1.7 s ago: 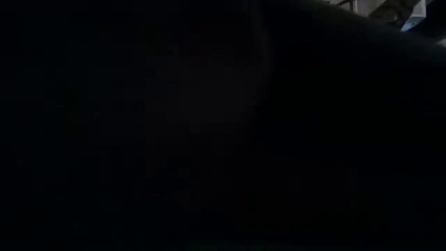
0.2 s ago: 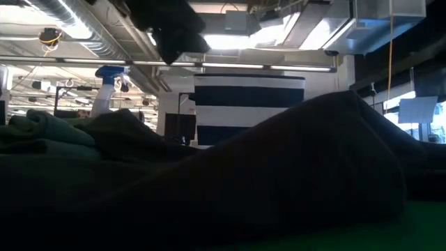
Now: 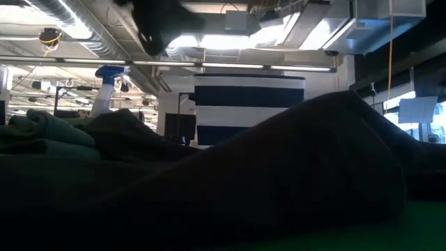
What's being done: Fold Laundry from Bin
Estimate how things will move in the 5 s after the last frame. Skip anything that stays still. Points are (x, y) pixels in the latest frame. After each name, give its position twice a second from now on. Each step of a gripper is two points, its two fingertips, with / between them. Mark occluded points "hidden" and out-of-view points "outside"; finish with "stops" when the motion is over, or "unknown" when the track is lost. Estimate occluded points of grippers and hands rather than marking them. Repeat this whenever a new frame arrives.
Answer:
black shirt: (244, 178) (244, 178) (232, 166) (213, 139) (223, 147) (223, 190) (223, 190) (223, 190) (223, 193) (223, 197) (223, 200)
robot's left gripper: (203, 23)/outside (184, 74)/(156, 11) (158, 229)/(135, 239) outside outside outside (167, 82)/(168, 76) (165, 118)/(172, 112) (179, 126)/(188, 120) (182, 128)/(191, 122) (176, 126)/(183, 120)
robot's right gripper: outside outside outside outside outside outside (294, 97)/(302, 104) (293, 132)/(308, 135) (295, 164)/(305, 164) (301, 157)/(309, 157) (308, 131)/(318, 131)

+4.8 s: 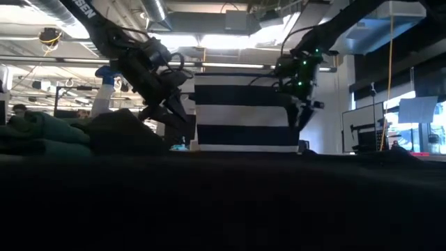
robot's left gripper: (180, 126)/(188, 119) (176, 126)/(183, 119) (178, 124)/(184, 118) (181, 122)/(187, 118) (185, 120)/(191, 115) (189, 119)/(194, 114) (189, 119)/(194, 115) (190, 119)/(196, 114) (216, 122)/(226, 115) (211, 151)/(222, 148) (219, 117)/(220, 117)
robot's right gripper: (292, 131)/(300, 131) (342, 133)/(352, 131) (352, 149)/(363, 145) (363, 156)/(369, 153) (358, 135)/(359, 135) (273, 111)/(273, 111) (224, 102)/(225, 103) (206, 83)/(212, 100) (271, 110)/(277, 117) (278, 121)/(283, 126) (278, 120)/(282, 126)

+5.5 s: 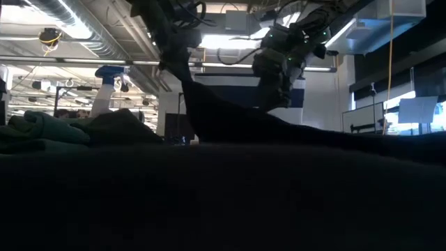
robot's left gripper: (191, 85)/(191, 84) (193, 89)/(193, 88) (175, 96)/(175, 96) (155, 102)/(155, 102) (143, 105)/(142, 105) (135, 106)/(136, 106) (158, 74)/(161, 70) (175, 90)/(180, 87) (165, 126)/(169, 127) (160, 117)/(160, 117) (125, 68)/(126, 68)
robot's right gripper: (252, 103)/(257, 115) (213, 115)/(223, 131) (196, 101)/(196, 102) (156, 88)/(156, 88) (121, 80)/(122, 81) (114, 76)/(123, 93) (188, 62)/(193, 74) (277, 121)/(279, 125) (283, 135)/(284, 141) (278, 133)/(277, 139) (269, 131)/(269, 136)

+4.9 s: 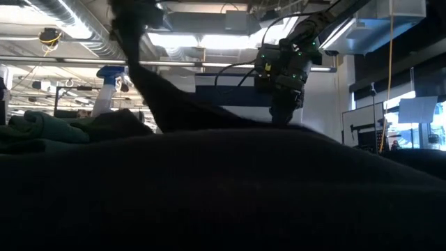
robot's left gripper: (136, 66)/(136, 66) (95, 94)/(97, 93) (148, 100)/(153, 97) (134, 124)/(140, 125) (141, 98)/(142, 98) (146, 106)/(151, 105) (145, 121)/(152, 122) (144, 120)/(152, 122) (141, 131)/(149, 133) (142, 135)/(146, 136) (133, 104)/(134, 104)
robot's right gripper: (271, 132)/(271, 137) (258, 127)/(261, 133) (254, 125)/(257, 131) (253, 125)/(257, 131) (254, 125)/(257, 131) (252, 124)/(256, 130) (253, 124)/(256, 131) (248, 122)/(251, 128) stops

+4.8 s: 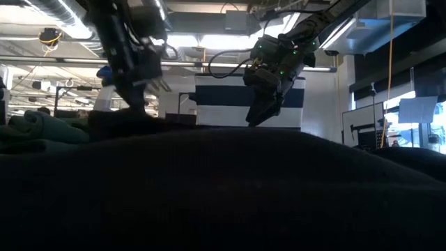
black shirt: (220, 190) (219, 190) (219, 190) (218, 189) (217, 188) (217, 188) (217, 188) (217, 188) (227, 178) (240, 165) (252, 152)
robot's left gripper: (142, 114)/(142, 114) (124, 103)/(126, 103) (100, 104)/(101, 105) (94, 107)/(99, 109) (115, 70)/(124, 68) (124, 79)/(129, 74) (115, 69)/(112, 59) (115, 64)/(109, 55) (118, 63)/(113, 54) (122, 61)/(119, 52) (136, 46)/(128, 29)
robot's right gripper: (247, 121)/(250, 127) (247, 121)/(250, 127) (247, 121)/(250, 127) (247, 121)/(250, 127) (247, 103)/(249, 109) (269, 76)/(266, 88) (335, 115)/(332, 124) (336, 164)/(339, 166) (345, 150)/(345, 151) (353, 64)/(353, 65) outside

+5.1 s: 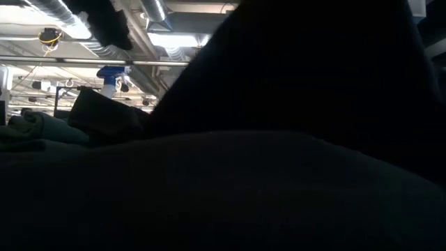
black shirt: (254, 150) (251, 148) (236, 140) (222, 132) (233, 148) (237, 155) (237, 167) (220, 186) (216, 191) (246, 191) (284, 192)
robot's left gripper: (130, 47)/(120, 29) (72, 58)/(57, 37) (52, 62)/(26, 43) (54, 63)/(27, 46) (56, 62)/(29, 44) (42, 22)/outside outside (37, 69)/(15, 32) (141, 61)/(148, 50) (180, 127)/(184, 126) (204, 163)/(211, 164)
robot's right gripper: outside outside outside outside outside outside/(141, 35) (287, 206)/(280, 202) outside (308, 83)/(303, 86) (261, 153)/(263, 157) (323, 182)/(322, 180)

